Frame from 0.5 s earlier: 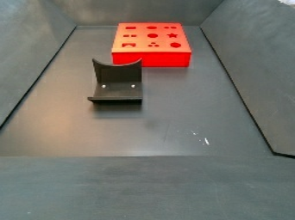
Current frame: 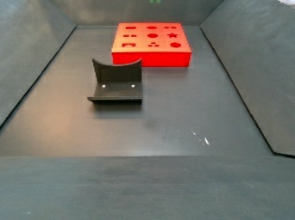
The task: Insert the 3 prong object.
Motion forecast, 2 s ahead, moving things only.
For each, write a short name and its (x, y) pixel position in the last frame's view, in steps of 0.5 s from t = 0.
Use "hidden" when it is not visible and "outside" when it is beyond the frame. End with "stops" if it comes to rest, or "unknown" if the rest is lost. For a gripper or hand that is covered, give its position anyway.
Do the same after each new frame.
green three-prong object: (155, 1) (153, 10) (153, 16) (153, 20) (154, 21)

